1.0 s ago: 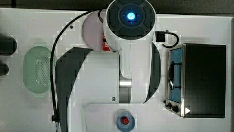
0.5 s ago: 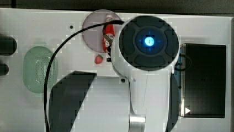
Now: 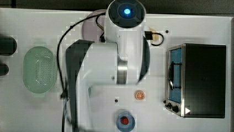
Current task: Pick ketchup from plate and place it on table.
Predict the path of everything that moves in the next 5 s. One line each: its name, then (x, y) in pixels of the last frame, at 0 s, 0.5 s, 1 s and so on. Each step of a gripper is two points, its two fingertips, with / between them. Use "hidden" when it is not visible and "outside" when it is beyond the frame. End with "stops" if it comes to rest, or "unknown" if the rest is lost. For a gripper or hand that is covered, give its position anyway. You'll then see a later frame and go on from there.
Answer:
red ketchup bottle: hidden hidden hidden hidden hidden hidden (110, 35) (113, 30) hidden hidden (130, 76)
gripper: (125, 60)/(109, 46) (121, 55)/(105, 50) (122, 45)/(107, 43) (118, 34)/(102, 33) (116, 38)/(103, 38) (114, 36)/(104, 35) (115, 40)/(105, 40) (125, 29)/(111, 27) (140, 45)/(125, 42) (137, 69)/(126, 66) (131, 81)/(121, 78)

